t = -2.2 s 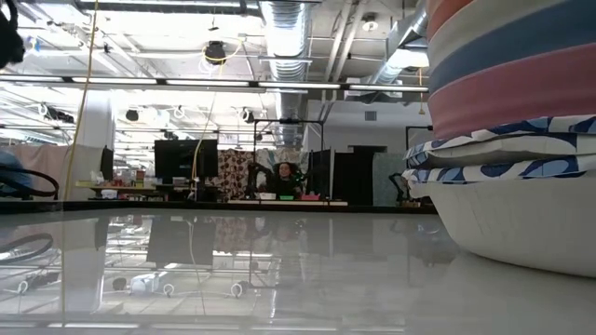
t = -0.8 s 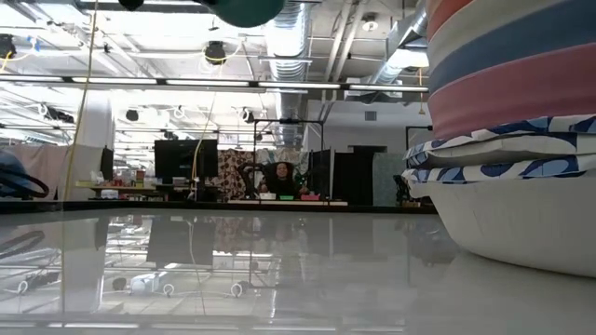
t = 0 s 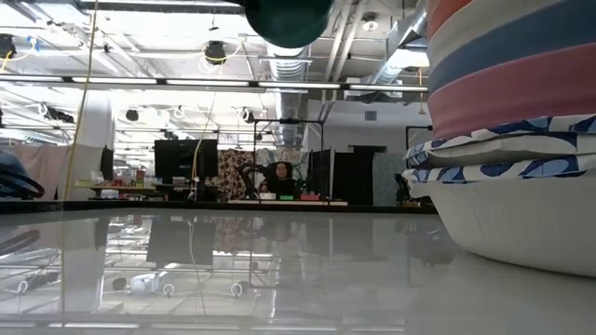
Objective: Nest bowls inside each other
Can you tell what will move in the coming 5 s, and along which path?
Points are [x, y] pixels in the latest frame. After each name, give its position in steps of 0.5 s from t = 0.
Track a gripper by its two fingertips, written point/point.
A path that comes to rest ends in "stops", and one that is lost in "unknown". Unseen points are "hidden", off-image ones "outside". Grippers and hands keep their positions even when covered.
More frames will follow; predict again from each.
teal bowl: [289, 9] [298, 8] [308, 7] hidden hidden hidden hidden hidden hidden hidden hidden
robot's left gripper: [253, 4]/[253, 4] outside outside outside outside outside outside outside outside outside outside
robot's right gripper: outside outside [326, 16]/[327, 16] [333, 31]/[334, 31] [393, 3]/[394, 4] outside [551, 19]/[551, 20] outside/[558, 19] outside [511, 10]/[516, 27] outside

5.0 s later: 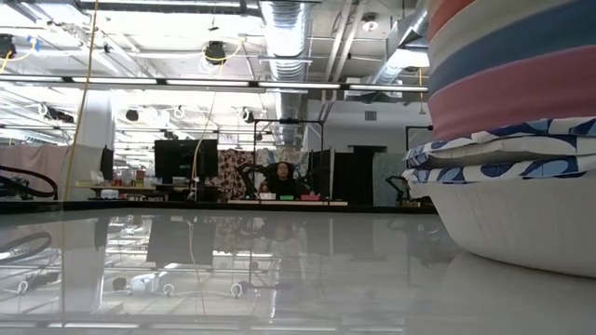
robot's left gripper: outside outside outside outside outside outside [120, 29]/outside [125, 32]/outside [134, 46]/[101, 23] [137, 56]/[107, 32] [147, 69]/[125, 49]
robot's right gripper: outside outside outside outside outside outside/[474, 8] [466, 27]/[458, 40] [462, 47]/[455, 56] [457, 65]/[450, 73] [456, 82]/[450, 88] [454, 85]/[448, 91]

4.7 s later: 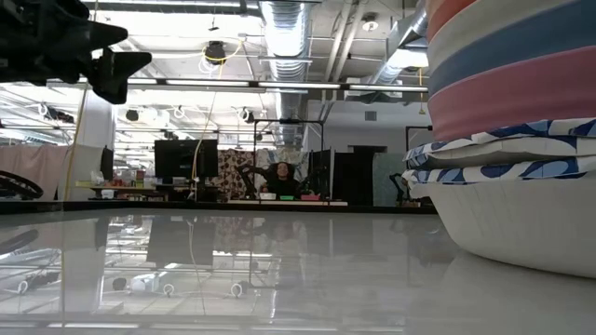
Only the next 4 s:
robot's left gripper: [147, 57]/[125, 36] [144, 89]/[122, 71] stops

